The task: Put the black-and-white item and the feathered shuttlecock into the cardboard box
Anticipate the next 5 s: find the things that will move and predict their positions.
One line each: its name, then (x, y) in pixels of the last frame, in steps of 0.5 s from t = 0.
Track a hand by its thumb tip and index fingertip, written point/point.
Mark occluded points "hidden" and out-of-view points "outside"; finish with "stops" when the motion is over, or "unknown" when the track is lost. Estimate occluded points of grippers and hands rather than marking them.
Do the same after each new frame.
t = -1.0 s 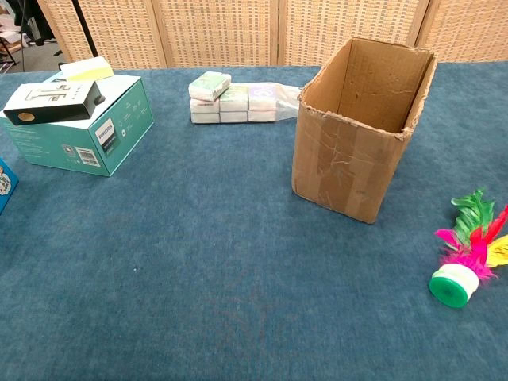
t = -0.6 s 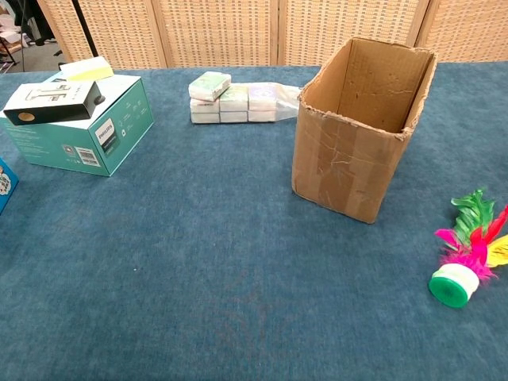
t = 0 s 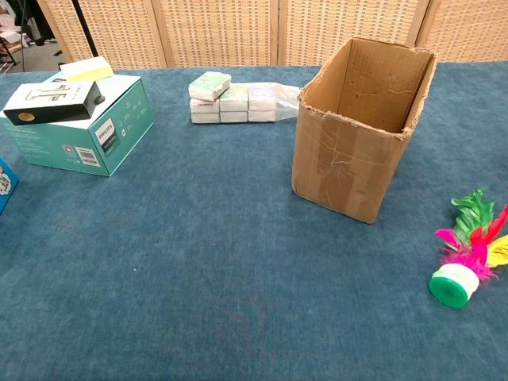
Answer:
black-and-white product box: (52, 102) (52, 102) (52, 102) (57, 93) (65, 62) (95, 34) (210, 23) (322, 47) (359, 112) (376, 139) (376, 140)
left robot hand: outside (29, 113)/(67, 42) (51, 125)/(83, 77) (54, 113)/(81, 64) (55, 81)/(83, 23) (83, 48)/(110, 1) (200, 30)/(221, 0) (315, 19)/(335, 0) (352, 12)/(376, 0) outside outside

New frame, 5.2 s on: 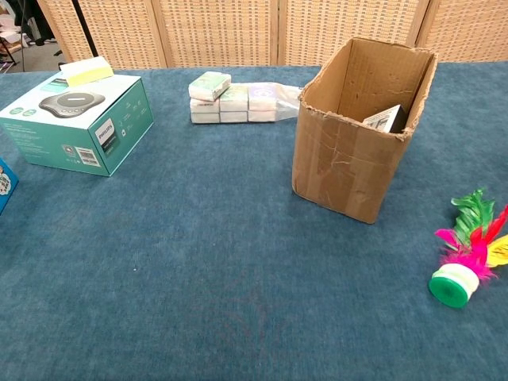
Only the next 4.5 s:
black-and-white product box: (376, 140) (376, 140) (376, 140) (376, 140) (376, 140) (376, 140) (376, 140) (374, 144) (370, 151) (370, 151)
colorful feathered shuttlecock: (472, 251) (472, 251) (472, 251) (488, 247) (506, 169) (480, 49) (422, 44) (379, 81) (355, 102) (356, 102)
right robot hand: outside (506, 246)/(482, 230) (486, 246)/(425, 238) (489, 244)/(465, 243) (506, 237)/(497, 234) outside (429, 62)/(401, 42) (422, 68)/(400, 40) (448, 43)/(437, 0) outside

